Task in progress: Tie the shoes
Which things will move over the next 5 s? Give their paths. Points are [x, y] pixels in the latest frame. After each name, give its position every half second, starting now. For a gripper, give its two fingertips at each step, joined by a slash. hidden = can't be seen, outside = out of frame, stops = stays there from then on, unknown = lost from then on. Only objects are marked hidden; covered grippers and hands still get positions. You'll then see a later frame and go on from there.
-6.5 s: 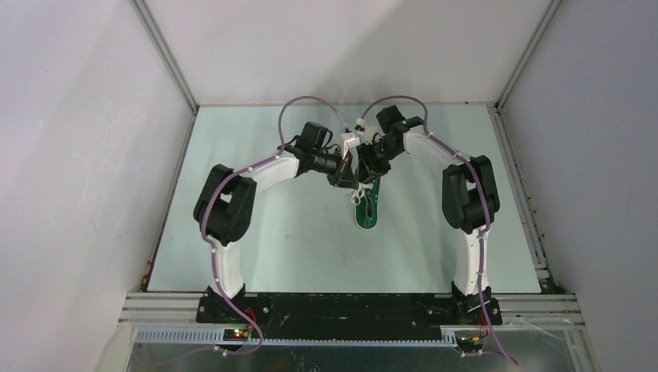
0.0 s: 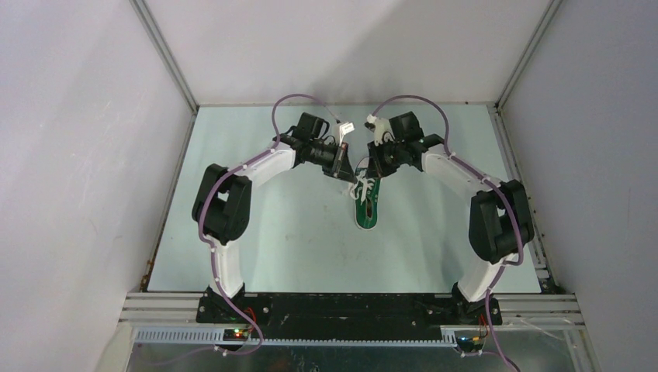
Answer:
robot's right gripper: [366, 176]/[366, 176] [357, 183]/[357, 183] [351, 178]/[351, 178] [351, 180]/[351, 180] [355, 182]/[355, 182] [355, 182]/[355, 182] [362, 180]/[361, 179] [368, 182]/[369, 177] [378, 172]/[380, 165] [375, 182]/[379, 179] [381, 186]/[382, 181]

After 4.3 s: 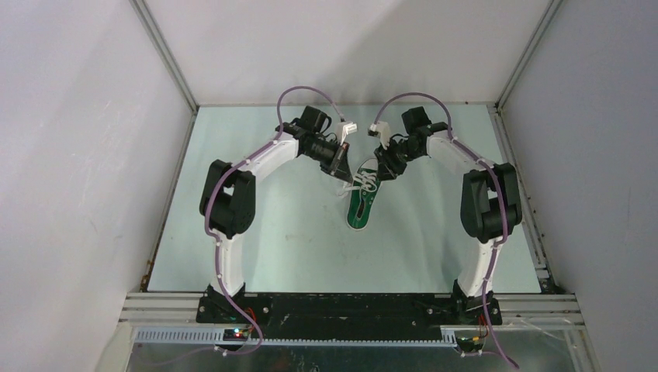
robot's left gripper: [353, 181]/[353, 181] [352, 182]/[352, 182] [354, 184]/[354, 184] [357, 177]/[357, 177] [357, 174]/[357, 174] [352, 176]/[356, 178] [332, 162]/[337, 164] [330, 160]/[336, 164] [346, 153]/[349, 164] [355, 161]/[355, 161] [350, 159]/[353, 167]
robot's right gripper: [376, 180]/[378, 176] [376, 184]/[379, 180] [377, 196]/[375, 189] [373, 198]/[372, 196] [377, 172]/[377, 172] [385, 164]/[391, 160] [371, 182]/[377, 181] [366, 172]/[366, 172] [350, 163]/[350, 163] [353, 161]/[353, 161] [359, 154]/[359, 154]

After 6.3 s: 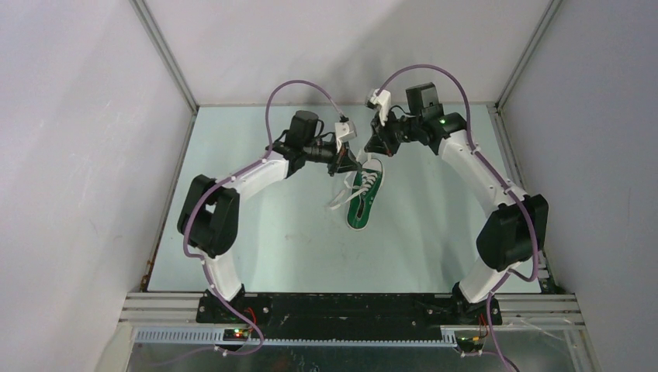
robot's left gripper: [362, 168]/[362, 168] [348, 168]/[348, 168] [348, 177]/[348, 177] [348, 176]/[348, 176] [348, 176]/[348, 176] [346, 179]/[346, 179] [346, 180]/[346, 180] [344, 179]/[344, 179] [343, 181]/[343, 181] [344, 173]/[344, 173] [365, 171]/[365, 171]
robot's right gripper: [365, 149]/[365, 149] [349, 165]/[350, 158] [339, 205]/[336, 198] [335, 207]/[331, 200] [335, 211]/[333, 206] [336, 215]/[334, 208] [331, 210]/[331, 202] [331, 213]/[332, 208] [332, 210]/[332, 210] [352, 144]/[352, 144] [365, 139]/[365, 139]

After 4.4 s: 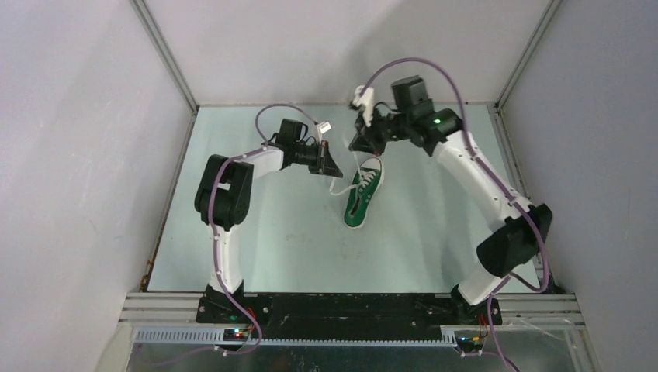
robot's left gripper: [343, 175]/[343, 175] [364, 169]/[364, 169] [358, 178]/[358, 178] [367, 181]/[368, 183] [373, 171]/[375, 175] [367, 168]/[371, 172] [370, 172]/[370, 172] [371, 177]/[371, 177] [362, 177]/[362, 177] stops
robot's right gripper: [348, 149]/[348, 149] [366, 138]/[366, 138] [359, 142]/[359, 142] [364, 143]/[364, 143] [366, 146]/[366, 146] [366, 146]/[366, 146] [365, 147]/[365, 147] [385, 151]/[389, 149] [369, 181]/[372, 177] [360, 177]/[365, 170] [357, 169]/[358, 168]

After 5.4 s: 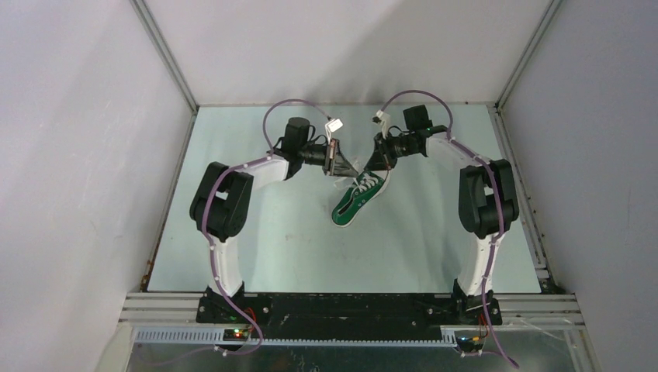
robot's right gripper: [365, 169]/[365, 169] [364, 168]/[366, 164] [355, 175]/[357, 169] [352, 174]/[354, 171] [353, 171]/[353, 171] [372, 168]/[372, 168] [348, 185]/[348, 185] [337, 181]/[337, 181] [346, 177]/[346, 177] [351, 183]/[351, 183] [349, 182]/[349, 182]

